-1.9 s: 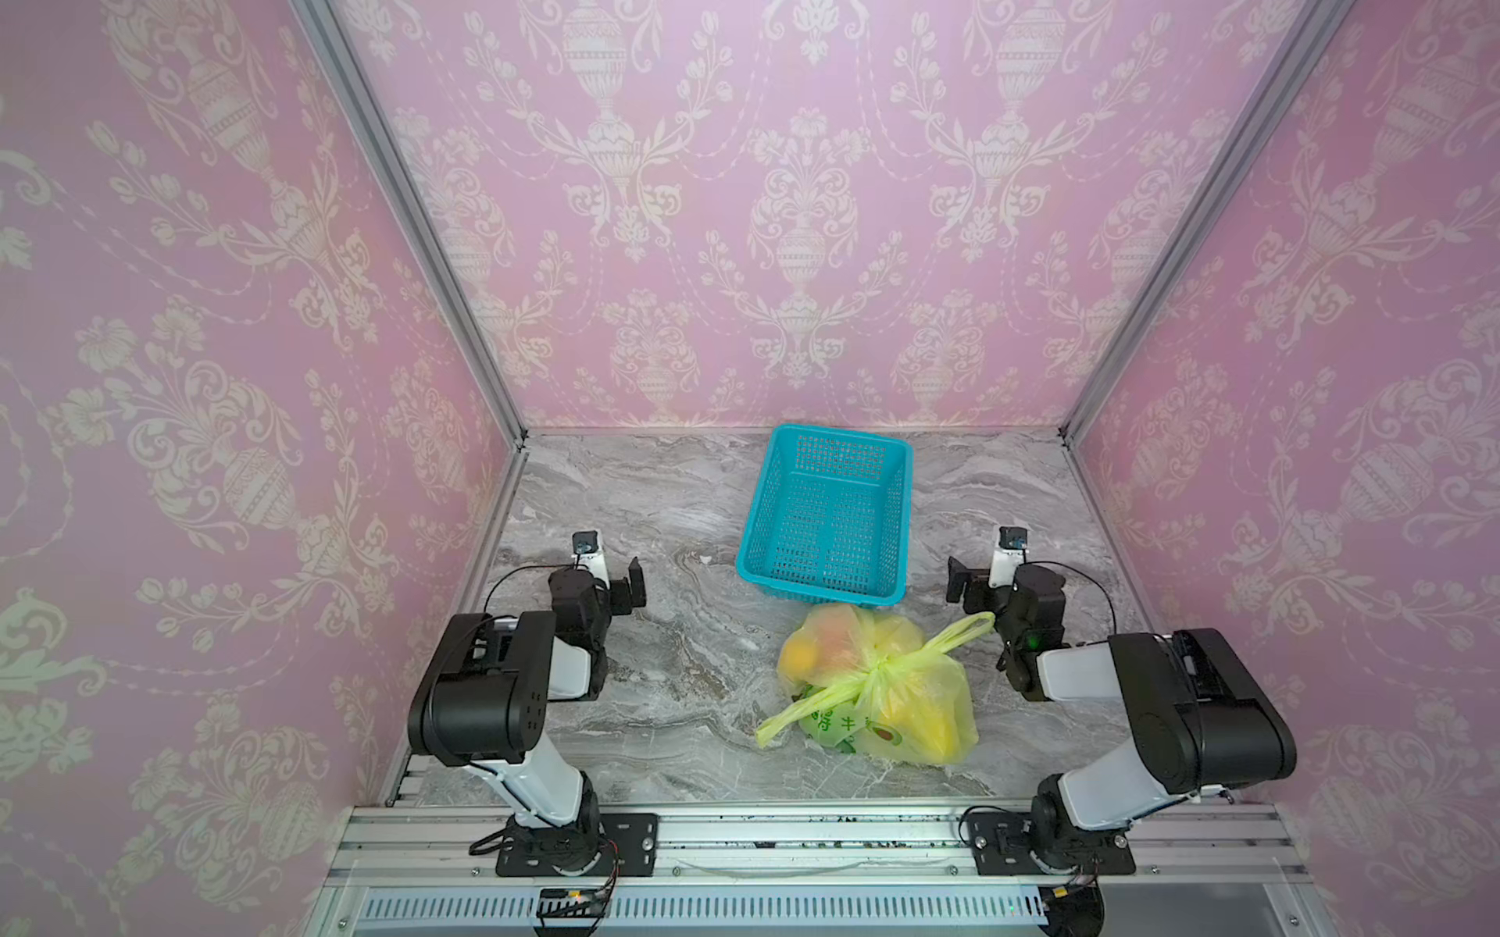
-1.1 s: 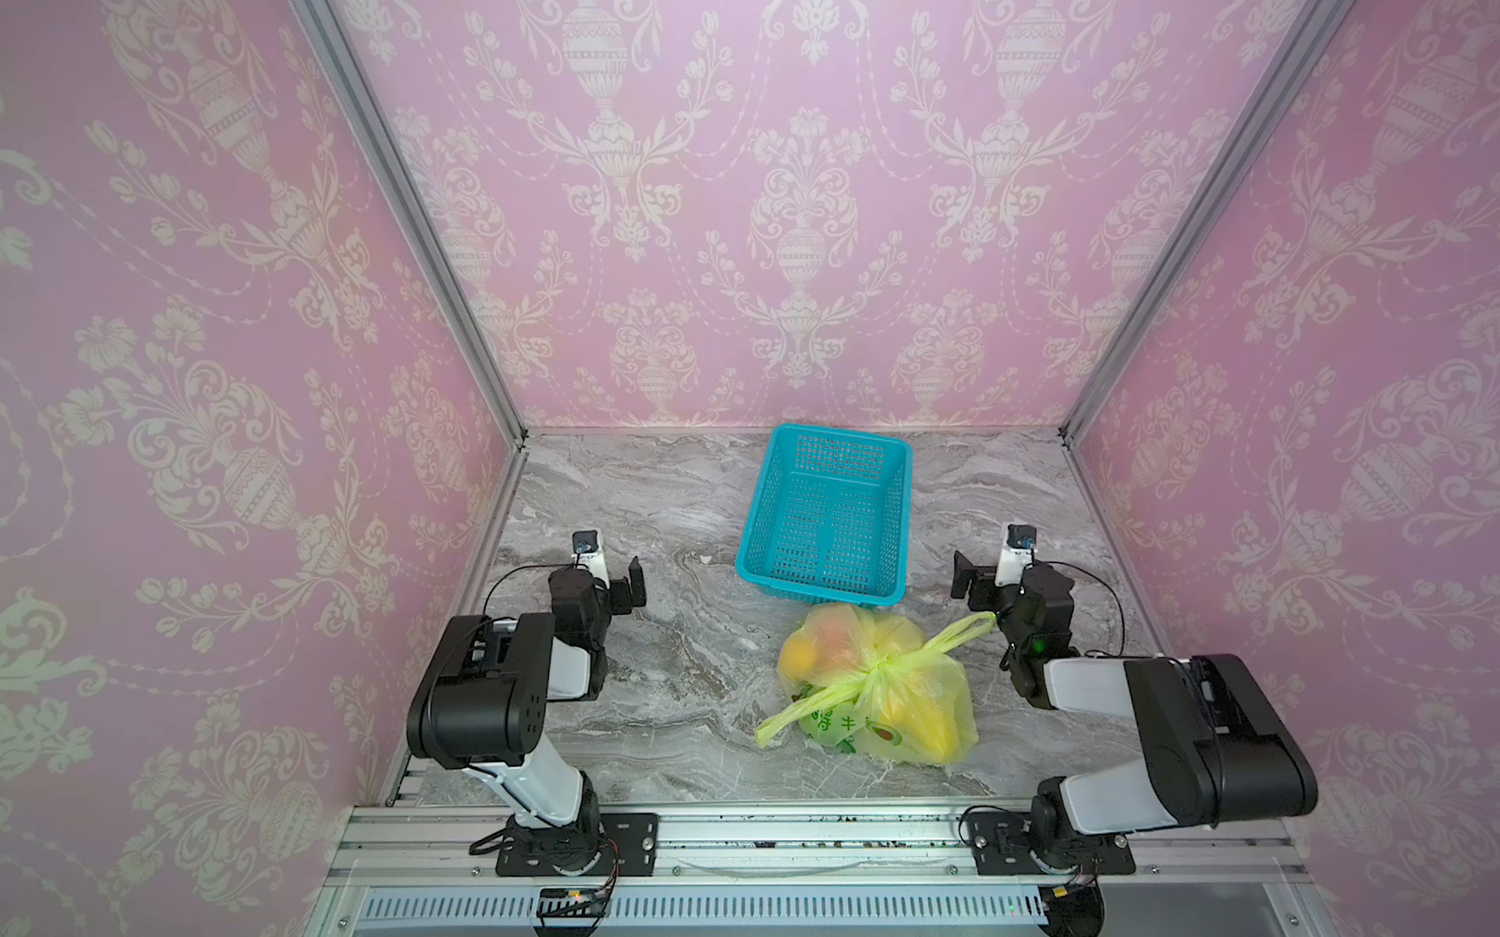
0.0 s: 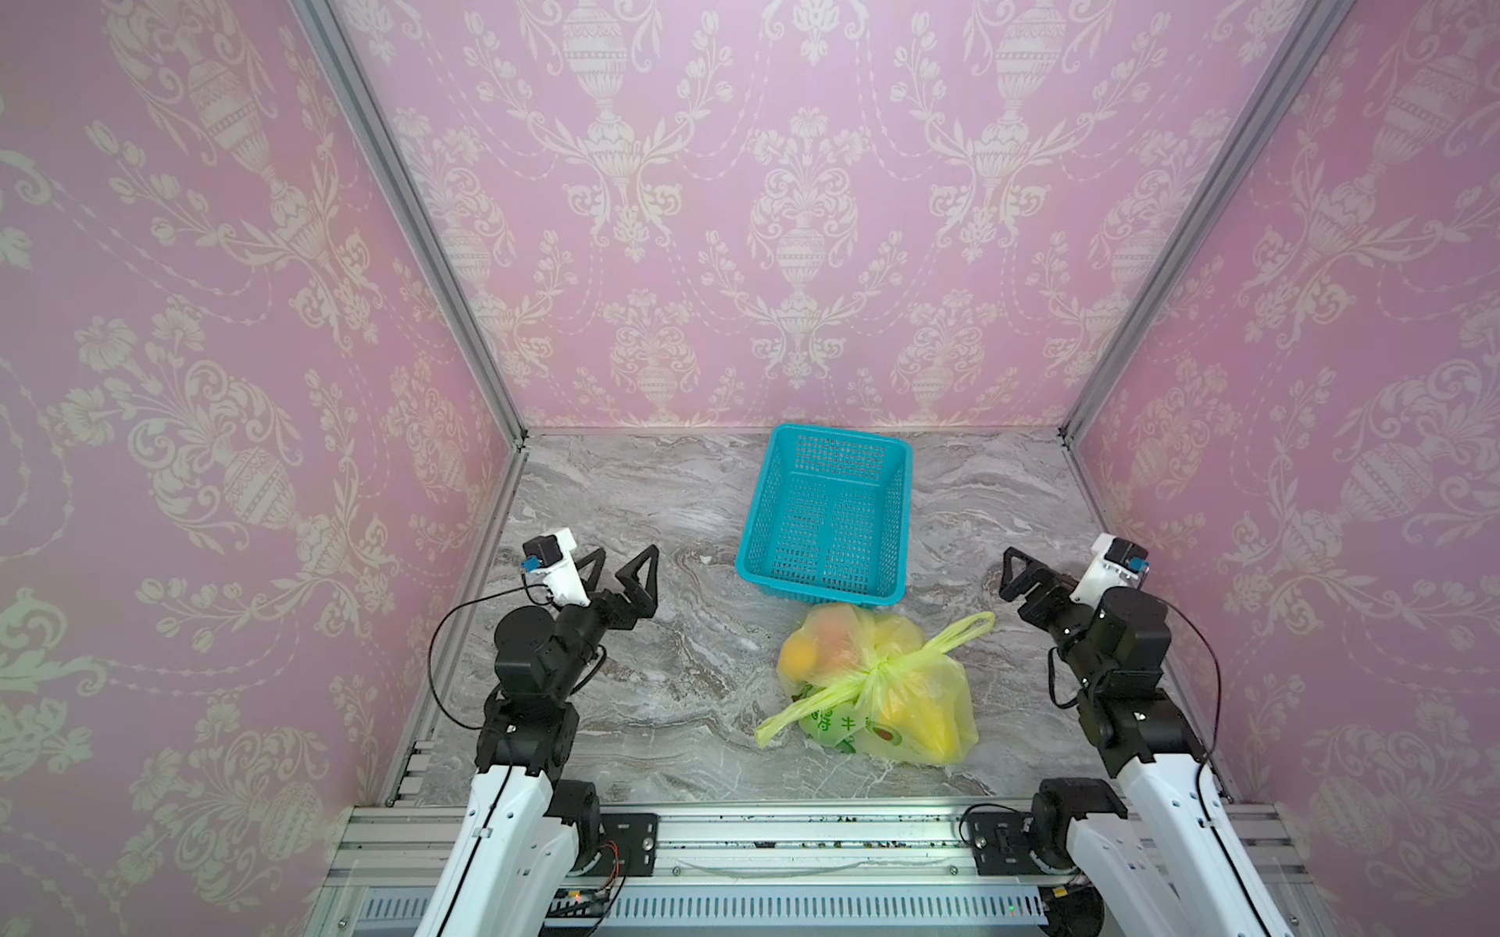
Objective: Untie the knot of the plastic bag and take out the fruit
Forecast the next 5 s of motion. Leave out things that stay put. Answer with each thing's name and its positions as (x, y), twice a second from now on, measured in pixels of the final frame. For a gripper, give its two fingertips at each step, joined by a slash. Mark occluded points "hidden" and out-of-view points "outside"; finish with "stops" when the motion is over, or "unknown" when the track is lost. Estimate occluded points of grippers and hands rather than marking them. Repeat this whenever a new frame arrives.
yellow plastic bag: (879, 684) (879, 684) (879, 684) (880, 686) (885, 685) (788, 653) (741, 642) (766, 654) (777, 653) (795, 651) (795, 654)
yellow mango: (928, 721) (928, 721) (928, 721) (930, 725) (927, 726) (815, 692) (748, 684) (785, 694) (801, 691) (820, 686) (820, 686)
robot's left gripper: (606, 553)/(657, 550) (750, 607)/(785, 632) (793, 637)/(831, 675) (814, 640)/(851, 674) (836, 644)/(838, 646) (749, 587)/(751, 587) (741, 612)/(743, 613) (749, 612)/(751, 612) (748, 611)/(750, 612) (724, 600)/(726, 601) (692, 590)/(752, 608)
robot's right gripper: (1008, 550)/(1056, 575) (940, 604)/(972, 600) (884, 673)/(921, 659) (910, 679)/(921, 675) (919, 675)/(920, 675) (901, 673)/(902, 673) (856, 678)/(878, 667) (791, 653)/(821, 637) (823, 637)/(824, 636) (864, 643)/(866, 643) (859, 648)/(860, 648)

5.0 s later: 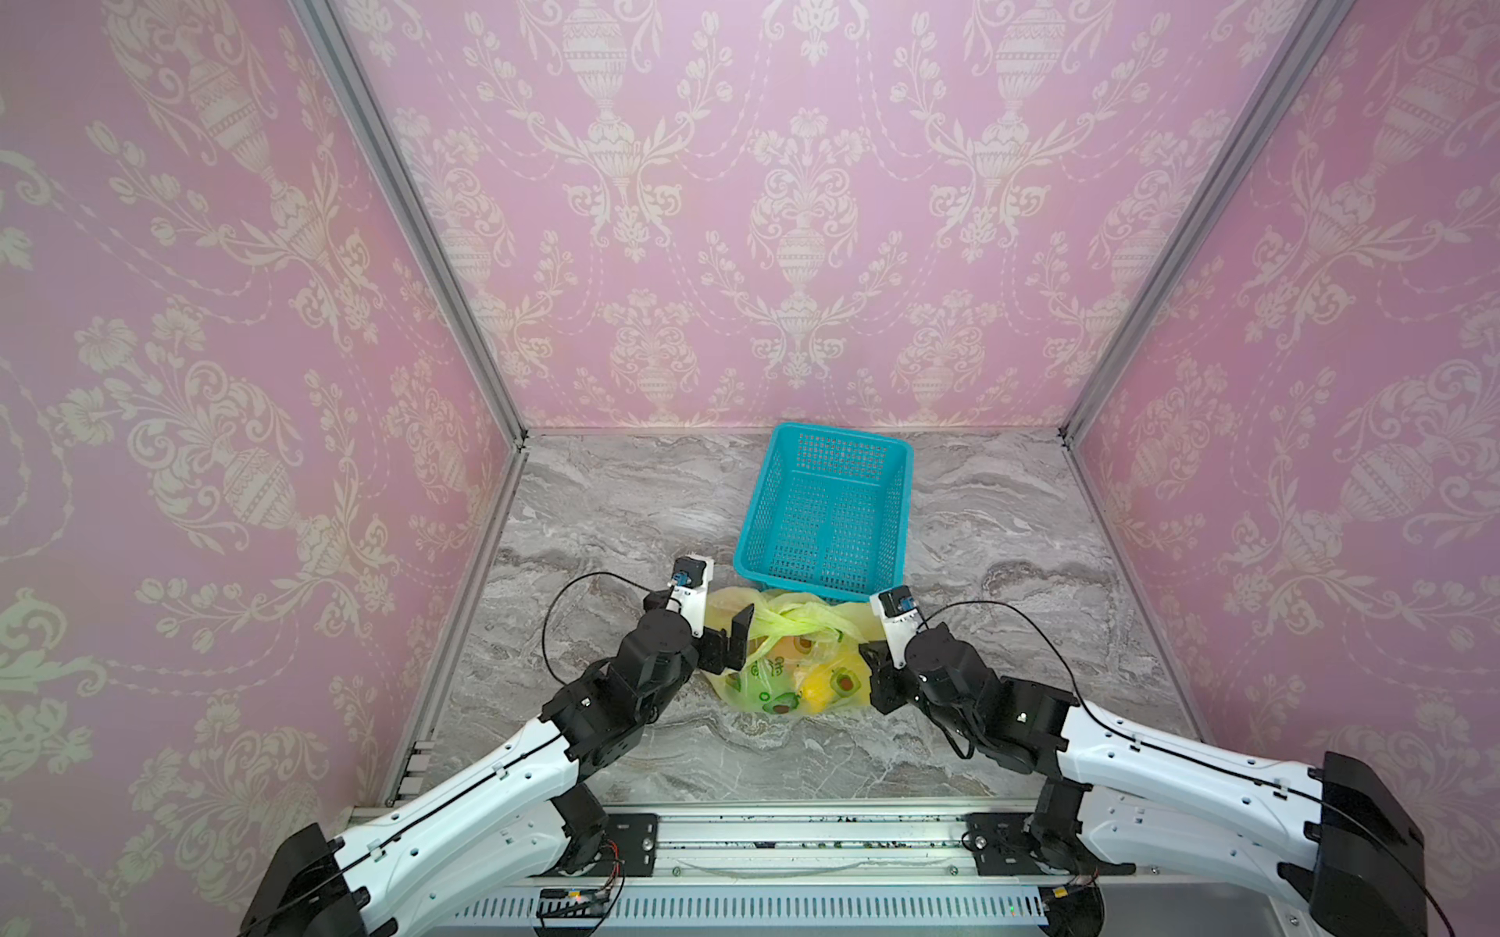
robot's left gripper: (692, 590)/(752, 608) (742, 608)/(790, 639) (761, 614)/(762, 615) (760, 612)/(762, 613) (719, 596)/(720, 597) (701, 596)/(703, 596) (686, 592)/(710, 596) (702, 600)/(750, 626) (738, 604)/(791, 647) (744, 604)/(758, 613) (724, 591)/(765, 613)
robot's right gripper: (859, 648)/(860, 648) (857, 650)/(858, 649) (855, 651)/(874, 641) (832, 626)/(850, 618) (886, 621)/(888, 621) (902, 624)/(905, 624) (901, 627)/(934, 624) (860, 617)/(900, 604) (876, 605)/(877, 605) (875, 608)/(877, 608) (900, 606)/(901, 606)

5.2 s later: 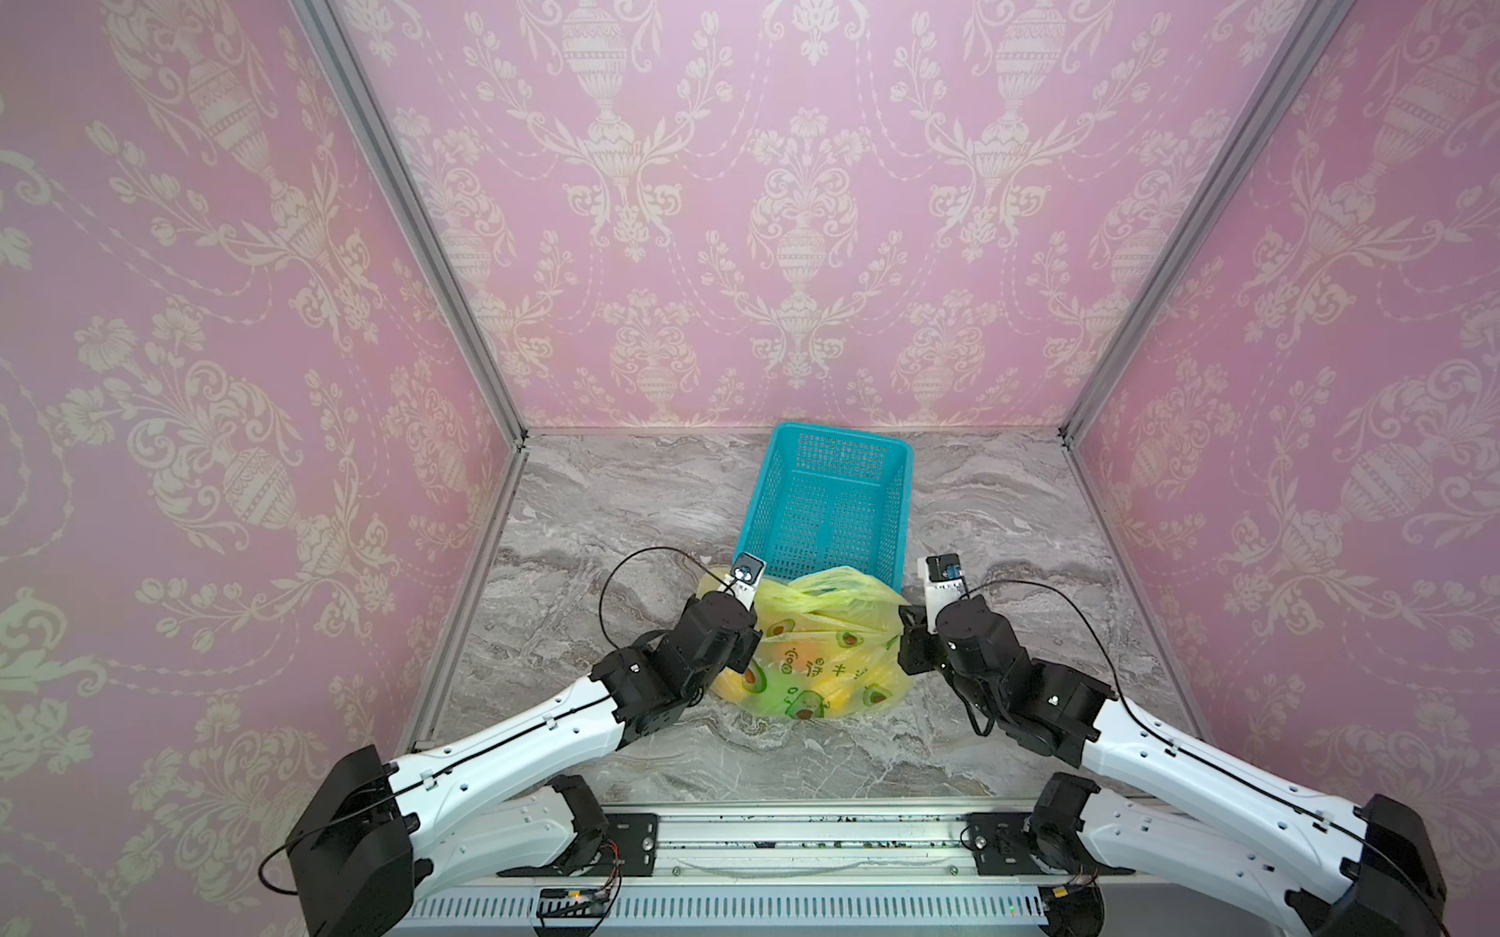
yellow plastic bag: (811, 644) (809, 642) (809, 639) (809, 638) (809, 640) (830, 642) (832, 640) (837, 640) stops
yellow mango: (834, 686) (835, 686) (838, 686) (845, 683) (854, 682) (874, 682) stops
robot's left gripper: (736, 597)/(751, 605) (743, 606)/(744, 607) (718, 605)/(720, 605) (688, 591)/(727, 607) (621, 436)/(688, 439) (759, 462)/(806, 471) (800, 503)/(839, 529) (849, 560)/(877, 597) (858, 582)/(875, 604) (856, 570)/(879, 601) (860, 569)/(887, 609)
robot's right gripper: (900, 609)/(901, 608) (860, 609)/(896, 598) (907, 573)/(909, 573) (915, 575)/(917, 575) (897, 554)/(898, 554) (915, 556)/(916, 556) (917, 554)/(918, 554) (932, 558)/(933, 558) stops

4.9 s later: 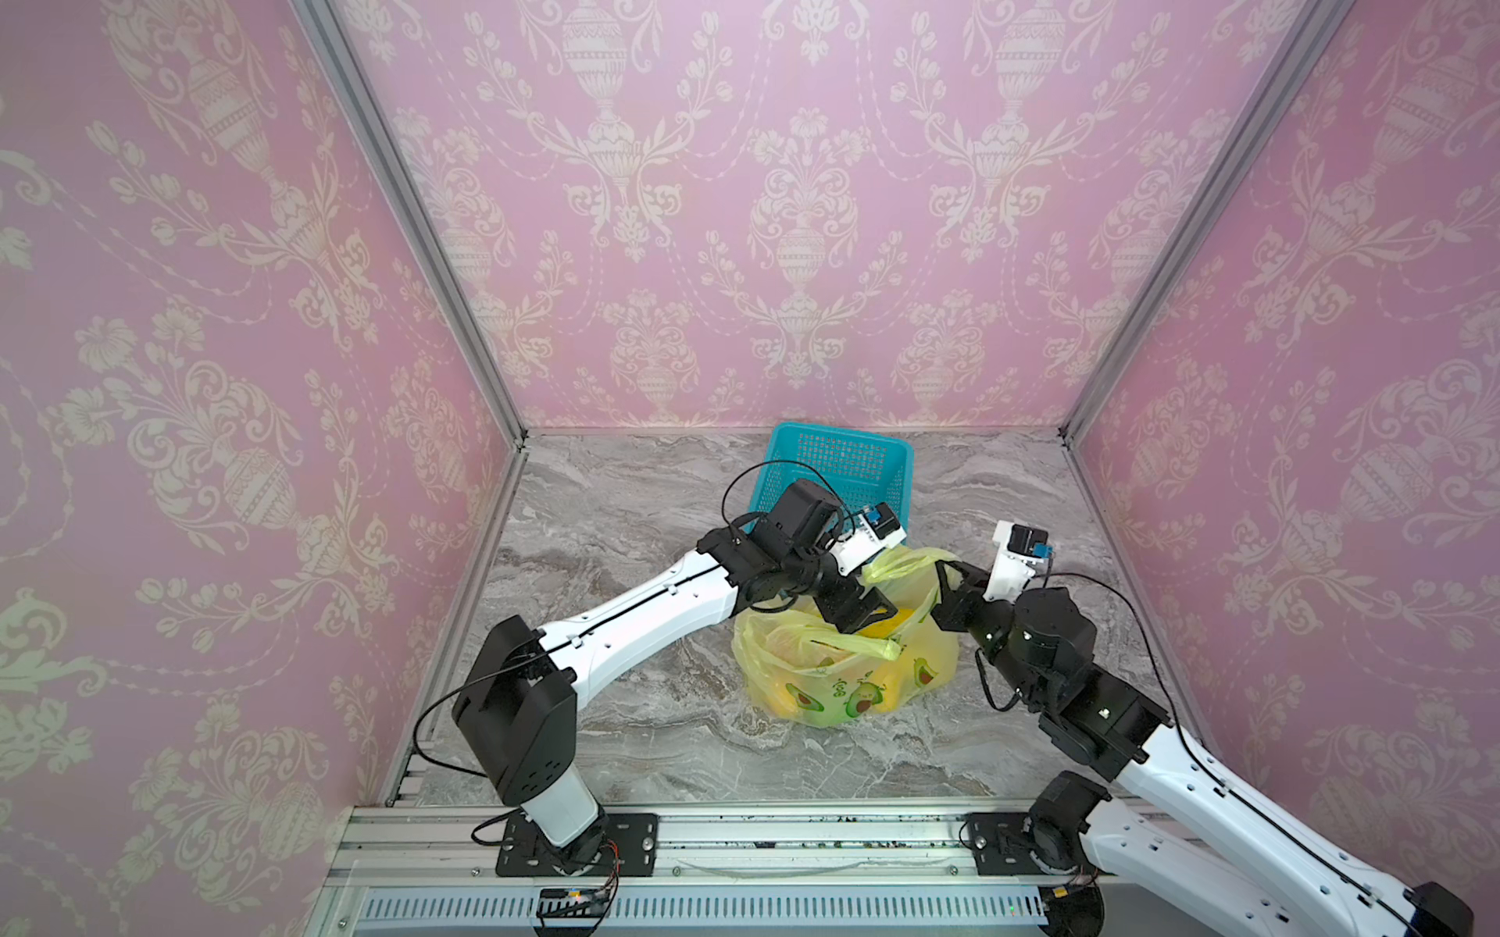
yellow plastic bag: (844, 642) (846, 642) (816, 632) (766, 616) (716, 643) (712, 649) (708, 646) (710, 643) (691, 635) (635, 609) (654, 614)
teal plastic basket: (827, 511) (827, 511) (813, 499) (788, 481) (768, 473) stops
yellow mango: (884, 684) (886, 684) (854, 667) (802, 639) (738, 678) (736, 690) (735, 694) (728, 682) (736, 675) (680, 654) (687, 656)
robot's left gripper: (865, 570)/(892, 612) (845, 567)/(872, 605) (841, 578)/(843, 579) (759, 514)/(761, 515) (702, 542)/(704, 543) (699, 550)/(700, 552) (694, 549)/(695, 550) (692, 548)/(693, 549) (640, 531)/(642, 531) (593, 493)/(595, 494) (657, 533)/(659, 534)
robot's right gripper: (938, 556)/(939, 557) (939, 557)/(940, 557) (929, 556)/(930, 557) (897, 565)/(906, 566) (859, 584)/(893, 575) (798, 677)/(818, 626) (741, 703)/(767, 645) (803, 615)/(804, 614) (802, 590)/(803, 589) (711, 518)/(712, 517) (716, 519)/(731, 511)

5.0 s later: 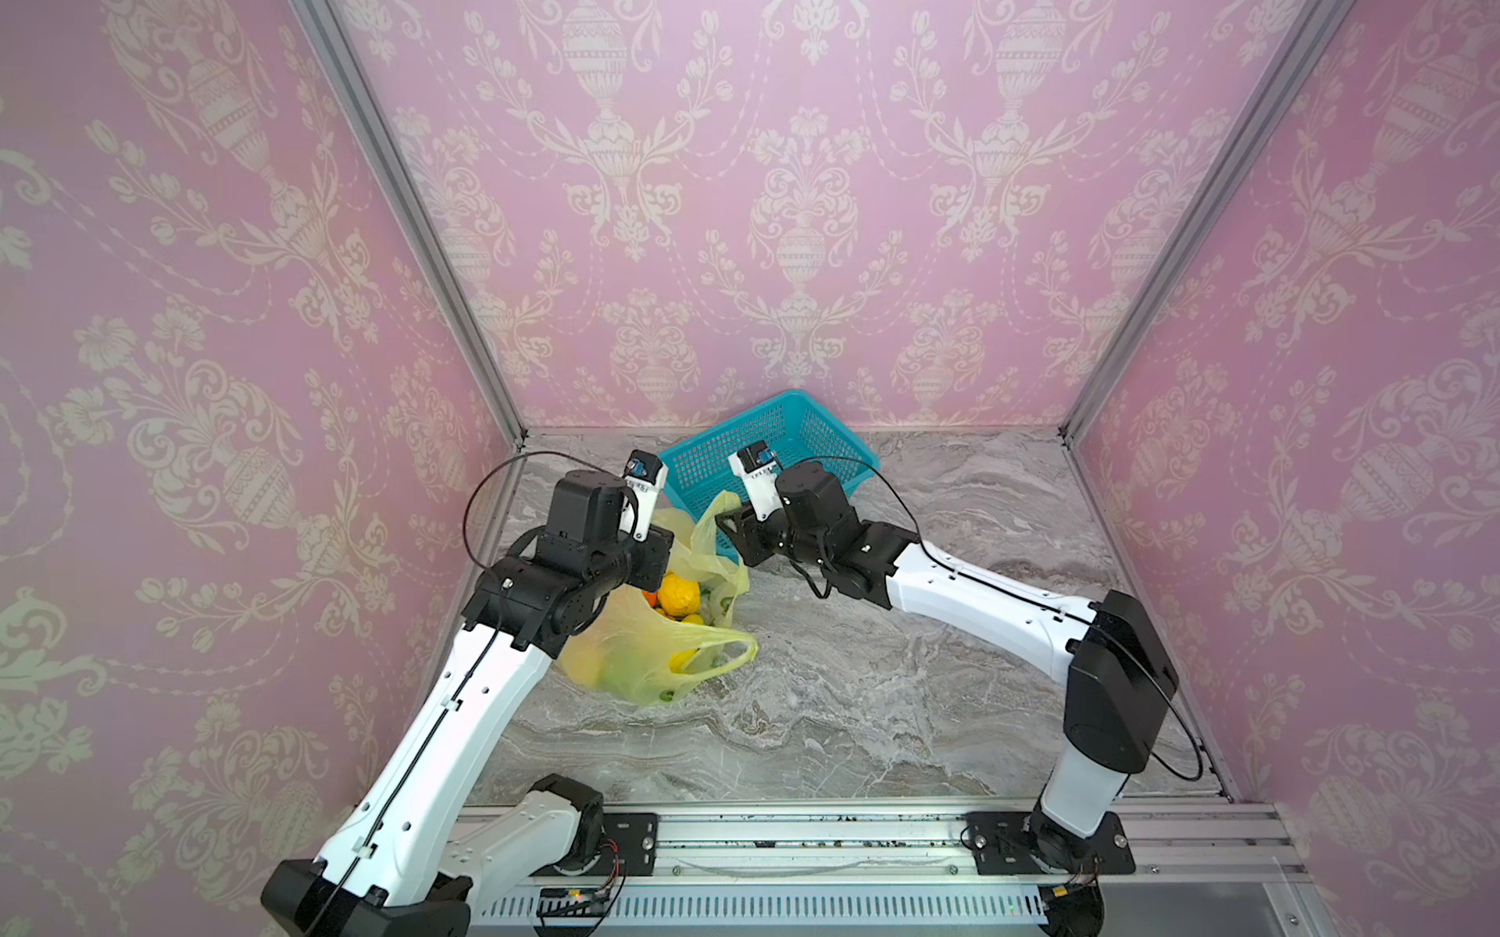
teal plastic basket: (766, 473) (766, 473) (766, 473) (764, 473) (795, 499) (855, 576) stops
robot's right gripper: (716, 519)/(731, 511) (798, 455)/(828, 452) (759, 433)/(790, 432) (777, 482)/(809, 475) (826, 534)/(860, 523) (879, 622)/(916, 611) (808, 636)/(823, 624) (737, 682)/(748, 672) (681, 664)/(709, 641) (640, 720)/(646, 708) (712, 699)/(735, 664)

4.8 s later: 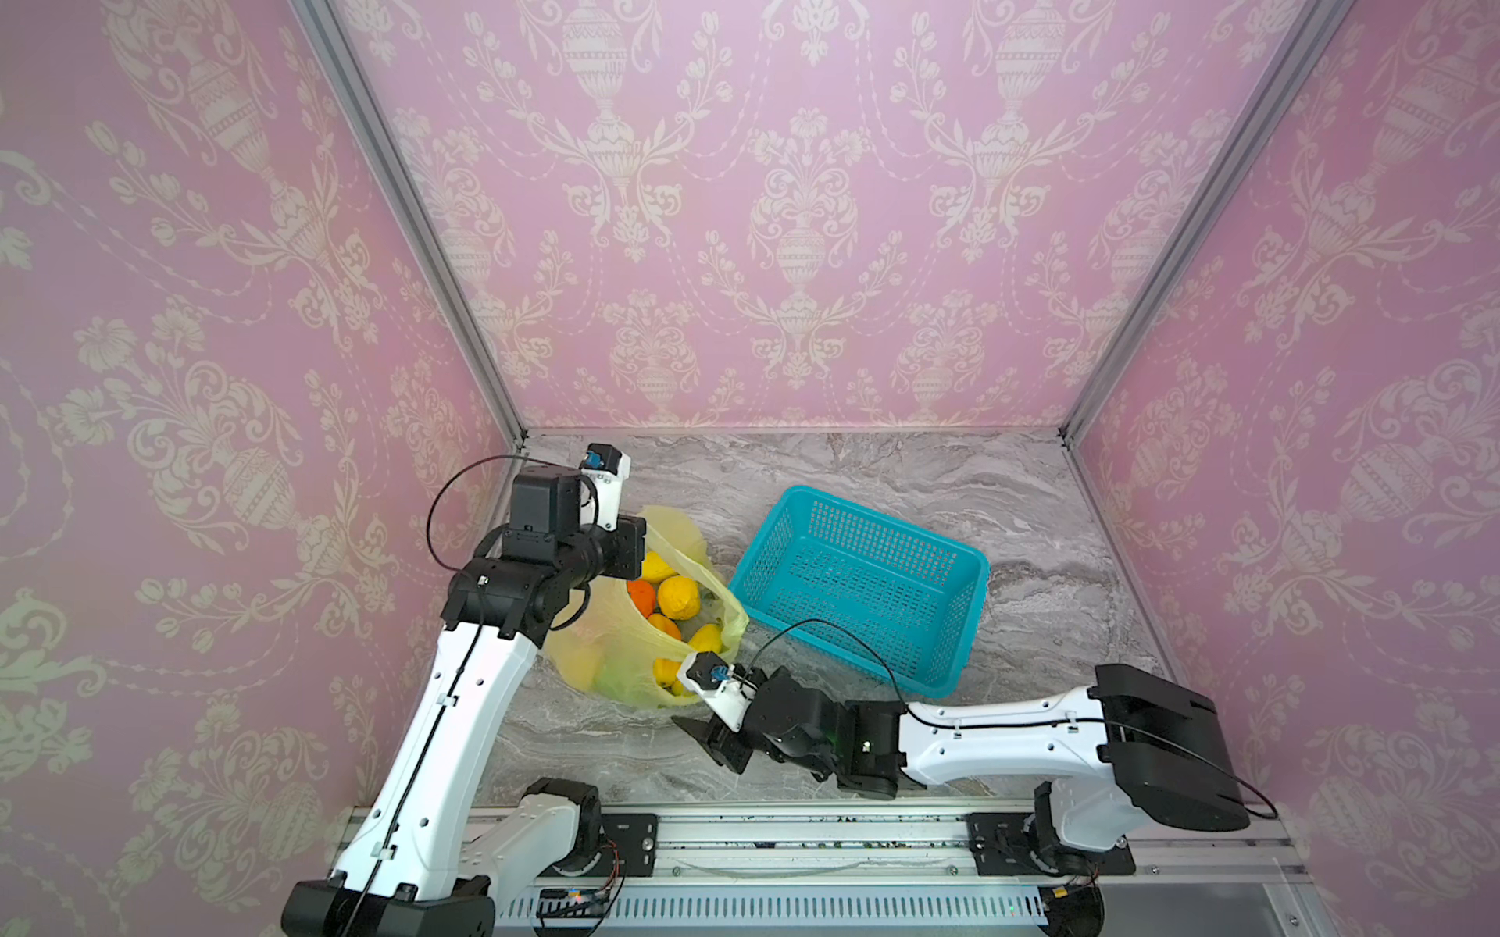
yellow mango: (701, 644) (697, 658) (698, 656) (696, 649) (694, 642) (697, 630) (701, 612) (733, 589) (892, 545) (875, 555) (857, 567)
robot's right gripper: (673, 719)/(695, 681) (757, 676)/(758, 674) (701, 679)/(704, 675) (660, 652)/(690, 632) (671, 652)/(715, 634) (685, 653)/(712, 643) (678, 622)/(697, 611) (718, 626)/(733, 613) (889, 554)/(907, 551) (863, 575)/(879, 573) (849, 594)/(868, 591)

